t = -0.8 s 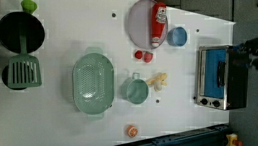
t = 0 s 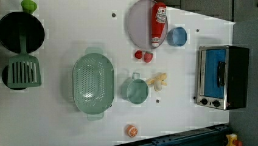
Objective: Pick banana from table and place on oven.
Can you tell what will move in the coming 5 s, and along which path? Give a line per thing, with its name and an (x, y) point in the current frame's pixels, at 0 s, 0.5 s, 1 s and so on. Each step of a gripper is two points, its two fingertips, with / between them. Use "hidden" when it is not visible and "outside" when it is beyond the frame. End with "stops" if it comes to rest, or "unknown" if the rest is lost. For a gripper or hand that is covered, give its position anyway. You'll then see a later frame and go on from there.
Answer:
peeled toy banana: (158, 81) (158, 81) (158, 81) (158, 81) (158, 81) (157, 82) (160, 79) (188, 69) (221, 70) (247, 73) (250, 77)
black robot gripper: outside (207, 80)/(217, 96) (189, 78)/(199, 92) (172, 76)/(182, 89) (157, 75)/(166, 86) (154, 79)/(161, 86) (156, 78)/(162, 82) (185, 68)/(192, 74) (218, 67)/(226, 74) (244, 69)/(253, 76) outside

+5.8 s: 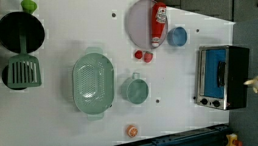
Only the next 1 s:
peeled toy banana: (254, 83) (249, 80) (245, 78)

